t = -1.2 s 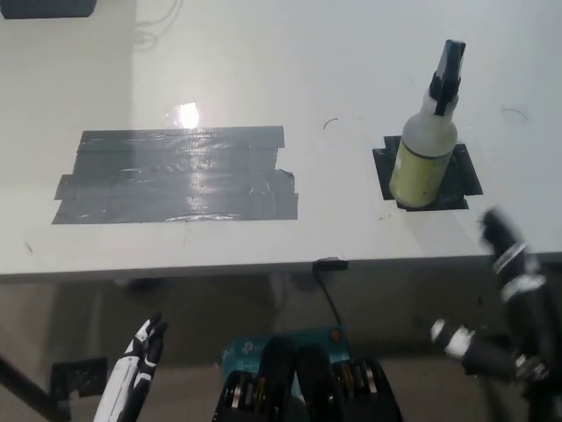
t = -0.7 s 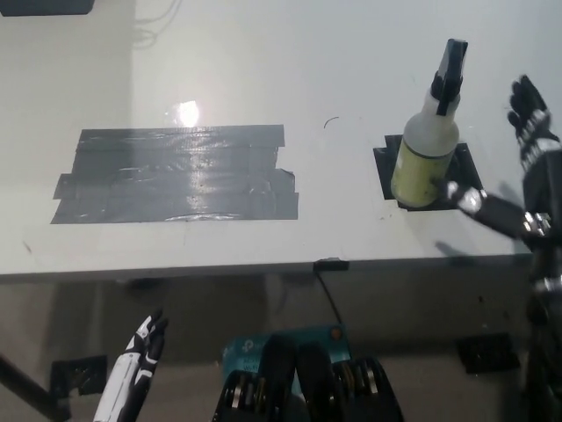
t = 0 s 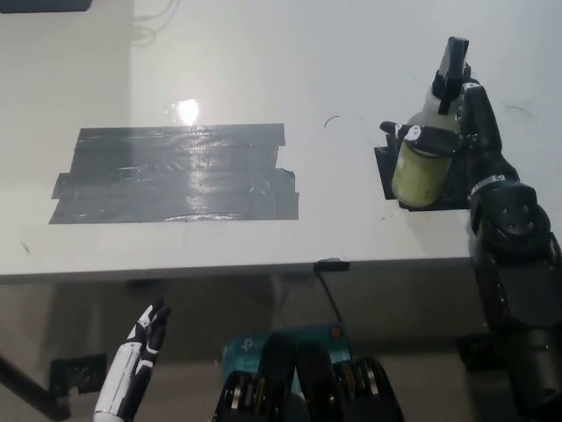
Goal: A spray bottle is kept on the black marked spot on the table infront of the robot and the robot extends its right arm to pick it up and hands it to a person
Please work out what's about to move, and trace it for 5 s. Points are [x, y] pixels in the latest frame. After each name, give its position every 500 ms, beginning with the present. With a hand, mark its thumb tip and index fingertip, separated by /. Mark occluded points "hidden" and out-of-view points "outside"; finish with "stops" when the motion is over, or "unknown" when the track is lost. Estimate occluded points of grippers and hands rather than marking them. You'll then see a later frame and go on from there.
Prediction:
spray bottle with yellow-green label: [428, 137] [420, 129] [420, 135] [421, 136] [423, 134] [426, 127] [432, 106] [355, 93] [317, 110] [287, 81] [261, 14]
left robot hand: [161, 300]/[168, 309] [162, 295]/[169, 302] [162, 289]/[169, 296] [162, 284]/[169, 293] [163, 280]/[169, 289] [164, 273]/[170, 284] [165, 270]/[171, 280] [167, 269]/[173, 279] [170, 270]/[176, 280] stops
right robot hand: [382, 126]/[466, 66] [379, 106]/[449, 76] [381, 122]/[450, 85] [384, 141]/[449, 111] [382, 153]/[447, 140] [387, 151]/[450, 134] [397, 119]/[460, 94] [322, 104]/[384, 77] [287, 123]/[345, 103] [280, 124]/[329, 96] [325, 114]/[369, 52]

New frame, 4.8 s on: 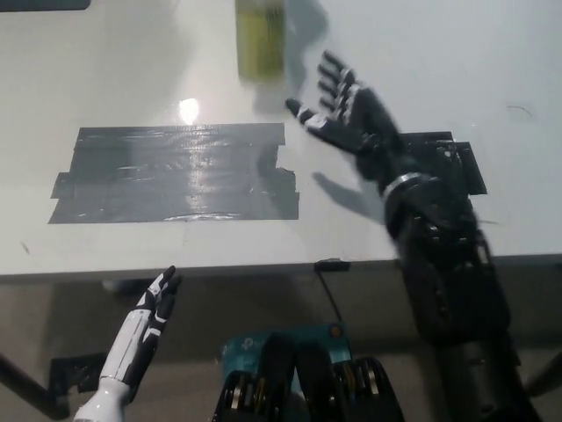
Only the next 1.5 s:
left robot hand: [173, 267]/[179, 278] [173, 269]/[180, 279] [169, 303]/[176, 313] [169, 305]/[176, 315]
right robot hand: [288, 103]/[326, 54] [380, 132]/[433, 50] [411, 353]/[456, 278] [392, 364]/[432, 293]

